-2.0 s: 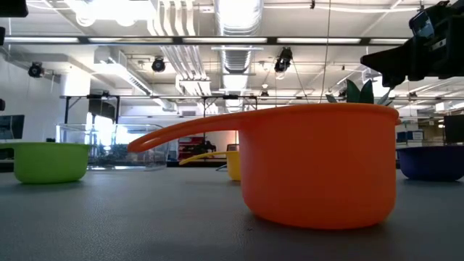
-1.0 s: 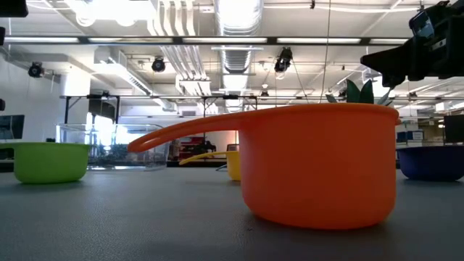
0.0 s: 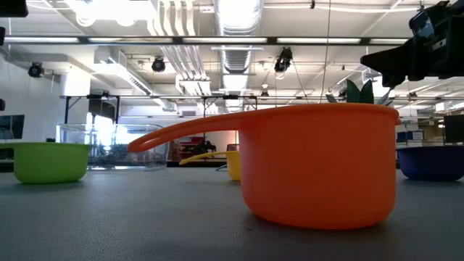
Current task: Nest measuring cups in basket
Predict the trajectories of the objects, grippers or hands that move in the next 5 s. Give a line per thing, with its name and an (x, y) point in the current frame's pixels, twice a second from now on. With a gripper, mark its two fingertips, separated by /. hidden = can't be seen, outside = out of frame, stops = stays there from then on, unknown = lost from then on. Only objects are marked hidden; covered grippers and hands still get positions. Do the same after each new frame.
robot's right gripper: (361, 72)/(361, 72) (360, 71)/(360, 71) (359, 45)/(359, 45) (334, 29)/(334, 29) (300, 27)/(299, 27) (293, 29)/(293, 29) (274, 51)/(273, 53) (239, 40)/(235, 47) (240, 16)/(236, 24) (243, 16)/(239, 25) (244, 20)/(240, 28)

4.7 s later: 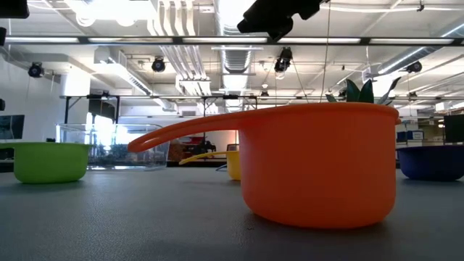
robot's right gripper: (244, 19)/(240, 27) (243, 19)/(239, 28) (243, 25)/(241, 33) (246, 39)/(244, 44) (239, 36)/(239, 41) (223, 20)/(224, 29) (169, 63)/(170, 69) (91, 108)/(98, 109) (52, 97)/(69, 99) (41, 75)/(62, 81) (36, 68)/(60, 76)

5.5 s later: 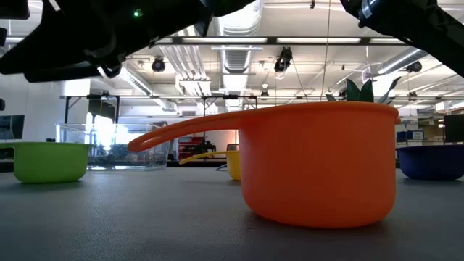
green measuring cup: (49, 162) (49, 162) (53, 158) (65, 147) (99, 79) (211, 28) (281, 27) (291, 37) (293, 33) (296, 31) (289, 32)
robot's right gripper: (20, 68)/(46, 76) (50, 129)/(71, 126) (61, 147)/(76, 142) (75, 145)/(76, 145) (95, 60)/(95, 60) outside (310, 18)/(310, 18) (309, 1)/(309, 1) outside outside outside

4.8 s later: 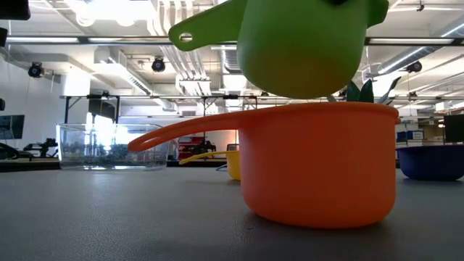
green measuring cup: (293, 32) (283, 31) (277, 36) (282, 65) (293, 89) (299, 107) (302, 130) (304, 149) stops
orange measuring cup: (307, 162) (307, 162) (307, 162) (294, 160) (291, 160) (296, 160) (298, 160) stops
robot's left gripper: outside outside outside outside outside outside outside outside outside (108, 15)/(108, 15) (123, 57)/(123, 57)
robot's right gripper: outside outside (315, 3)/(315, 3) (315, 64)/(315, 64) (331, 70)/(330, 70) (348, 39)/(311, 61) outside outside outside outside outside

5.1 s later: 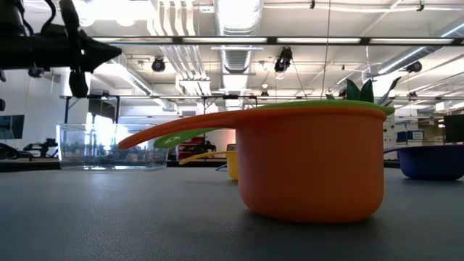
robot's left gripper: (122, 53)/(122, 53) (118, 14)/(118, 14) outside outside outside (218, 30)/(214, 22) (225, 60)/(222, 53) (219, 100)/(217, 97) (209, 138)/(204, 137) (197, 152)/(190, 151) (182, 153)/(171, 151)
robot's right gripper: outside outside outside outside outside outside outside outside outside (358, 121)/(357, 121) (293, 136)/(293, 136)

